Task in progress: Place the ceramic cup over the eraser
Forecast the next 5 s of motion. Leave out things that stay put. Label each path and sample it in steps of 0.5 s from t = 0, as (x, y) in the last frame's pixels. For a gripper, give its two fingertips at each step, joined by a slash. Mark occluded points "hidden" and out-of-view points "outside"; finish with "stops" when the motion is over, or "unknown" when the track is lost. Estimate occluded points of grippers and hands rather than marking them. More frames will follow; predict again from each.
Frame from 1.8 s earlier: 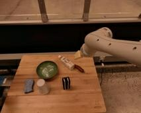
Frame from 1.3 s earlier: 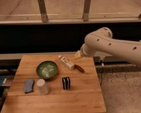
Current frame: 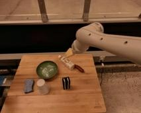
robot's right gripper: (66, 57)/(79, 52) (46, 65)/(58, 57) (41, 69)/(54, 59) (38, 72)/(49, 61) (31, 79)/(41, 67) (32, 84)/(43, 73) (34, 86)/(44, 75) (33, 86)/(44, 75) (33, 86)/(44, 75) (35, 87)/(45, 76) (35, 89)/(45, 78)

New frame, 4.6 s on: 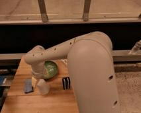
white ceramic cup: (43, 87) (43, 87) (43, 87) (42, 87) (43, 82) (52, 76) (66, 71) (70, 73) (67, 77) (65, 78) (67, 80)
robot's right gripper: (35, 88)/(45, 77) (35, 89)/(45, 79) (37, 89)/(44, 82) (40, 86)/(41, 85) (40, 81)/(41, 80) (50, 64)/(51, 63) (67, 62)/(68, 61) (72, 69)/(73, 69) (66, 72)/(67, 72) (65, 73)/(66, 73) (67, 75)/(68, 75)

